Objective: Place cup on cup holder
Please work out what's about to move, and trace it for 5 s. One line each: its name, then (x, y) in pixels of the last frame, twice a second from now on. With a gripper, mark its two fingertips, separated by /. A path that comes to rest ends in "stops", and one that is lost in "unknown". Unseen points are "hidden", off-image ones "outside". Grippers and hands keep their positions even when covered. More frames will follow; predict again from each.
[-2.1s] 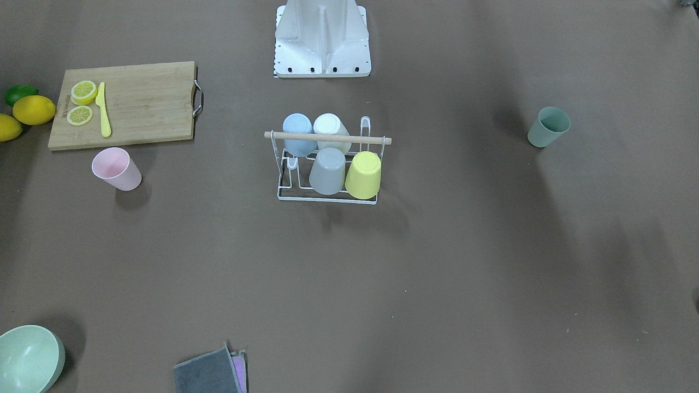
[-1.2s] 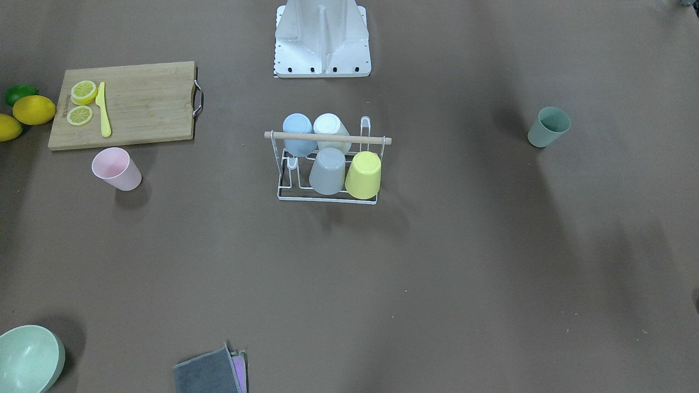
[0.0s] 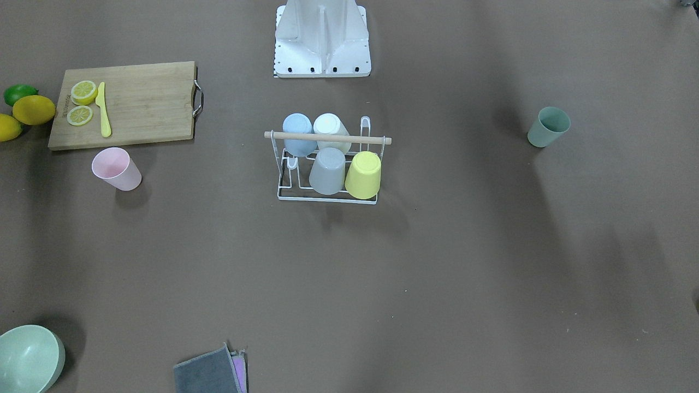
robot's left gripper: outside outside outside outside outside/(684, 183) outside/(679, 192) outside/(670, 210) outside/(666, 212) (694, 202)/(637, 207) (642, 195)/(589, 196) (610, 176)/(560, 173)
robot's right gripper: outside (5, 211)/outside (53, 209)/(7, 208) (80, 215)/(34, 215) (100, 219)/(54, 222) (126, 207)/(84, 210) (137, 194)/(97, 197) (137, 187)/(97, 191) (144, 183)/(106, 188) (143, 182)/(104, 186) (141, 179)/(104, 183)

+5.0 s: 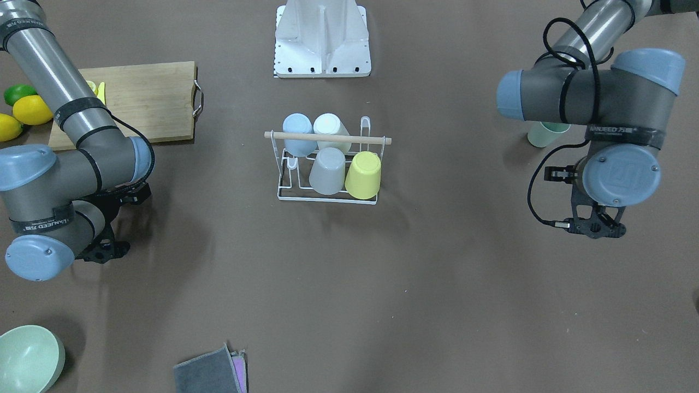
pink cup: hidden hidden hidden hidden hidden (89, 174) (55, 178) (22, 181) (19, 177) (23, 173) (27, 168)
robot's left gripper: (610, 177)/(561, 174) (587, 165)/(541, 159) (578, 158)/(536, 151) (570, 152)/(531, 142) (568, 147)/(530, 135) (563, 146)/(528, 132) (568, 144)/(534, 130) (566, 143)/(532, 129) (565, 140)/(531, 127) (561, 138)/(529, 125) (562, 135)/(531, 123)
robot's right gripper: (141, 179)/(104, 183) (140, 176)/(104, 180) (138, 175)/(109, 177) (138, 173)/(110, 176) (133, 179)/(106, 181) (108, 188)/(80, 193) (71, 196)/(41, 202) (33, 191)/(3, 201) (17, 176)/outside (7, 170)/outside (28, 166)/(13, 191)

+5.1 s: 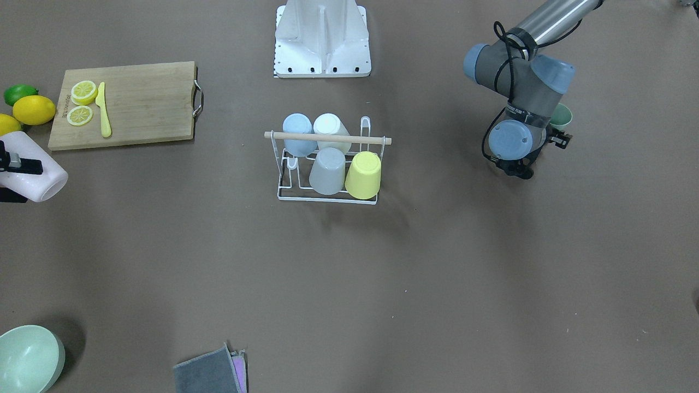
pink cup: (28, 167) (51, 166) (73, 164) (95, 163) (108, 144) (121, 131) (135, 129) (149, 128) (168, 133) (194, 136) (227, 129)
green cup: (549, 123) hidden hidden hidden hidden (618, 206) (613, 226) (607, 246) (584, 252) (544, 233) (505, 196)
robot's left gripper: (561, 135)/(532, 123) (558, 133)/(533, 123) (575, 139)/(548, 131) (595, 151)/(564, 144) (630, 173)/(593, 168) (633, 208)/(594, 207) (624, 234)/(586, 235) (631, 257)/(592, 258) (615, 265)/(578, 262) (569, 249)/(533, 240) (532, 211)/(497, 197)
robot's right gripper: (36, 165)/(22, 191) (70, 171)/(63, 199) (83, 164)/(81, 196) (96, 151)/(103, 187) (105, 127)/(121, 166) (115, 106)/(138, 147) (138, 91)/(166, 132) (141, 94)/(172, 134) (147, 113)/(178, 151) (178, 110)/(210, 146) (224, 98)/(255, 131)

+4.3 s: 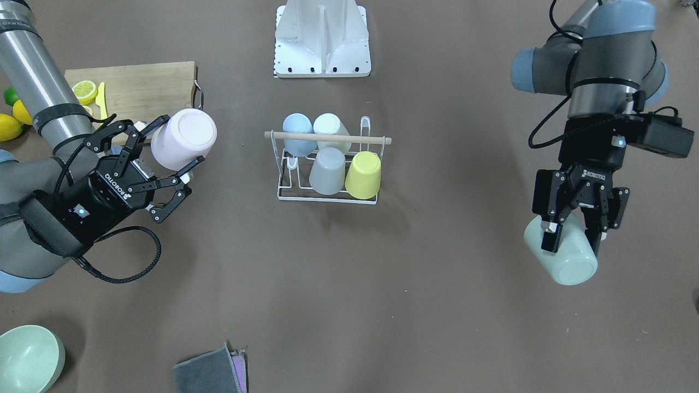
pink cup: (180, 139) (214, 132) (247, 125) (264, 125) (265, 130) (268, 131) (271, 132) (274, 130) stops
green cup: (560, 249) (521, 211) (482, 174) (447, 142) (415, 115) (398, 108) (385, 103) (380, 109) (377, 114) (375, 112) (372, 110)
robot's left gripper: (588, 259)/(552, 253) (546, 228)/(510, 216) (506, 185)/(472, 168) (473, 149)/(441, 130) (437, 124)/(405, 106) (415, 110)/(384, 94) (404, 109)/(373, 95) (400, 119)/(370, 106) (397, 122)/(367, 110) (395, 118)/(366, 106) (391, 115)/(362, 104)
robot's right gripper: (163, 113)/(194, 151) (206, 103)/(237, 138) (241, 94)/(271, 125) (253, 104)/(281, 134) (253, 107)/(279, 138) (254, 111)/(280, 141) (256, 109)/(282, 139) (262, 107)/(286, 136) stops

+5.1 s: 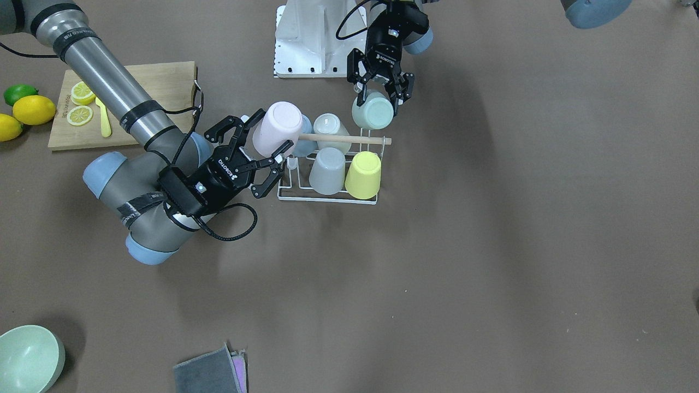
green cup: (371, 109) (371, 117) (370, 125) (369, 131) stops
robot's left gripper: (391, 116)/(362, 105) (391, 119)/(362, 109) (389, 122)/(360, 112) (396, 118)/(358, 104) (408, 117)/(366, 101) (429, 147)/(384, 129) (477, 181)/(430, 166) (530, 210)/(485, 200) (564, 230)/(521, 224) (585, 240)/(544, 236) (597, 242)/(560, 240)

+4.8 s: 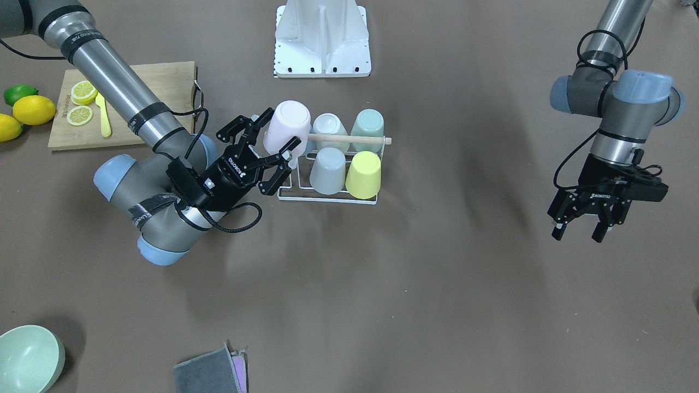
pink cup: (287, 129) (290, 133) (292, 138) (293, 146) (293, 157) (292, 168) (292, 175) stops
robot's left gripper: (593, 242)/(555, 239) (618, 242)/(582, 240) (651, 237)/(613, 232) (682, 227)/(640, 220) outside/(657, 210) outside/(673, 203) outside/(694, 185) outside outside outside outside
robot's right gripper: (272, 106)/(294, 132) (279, 105)/(301, 130) (278, 107)/(300, 132) (270, 104)/(301, 141) (264, 107)/(295, 144) (214, 129)/(245, 174) (175, 138)/(207, 185) (120, 124)/(150, 171) (84, 75)/(113, 121) (66, 45)/(84, 91) (44, 64)/(48, 105)

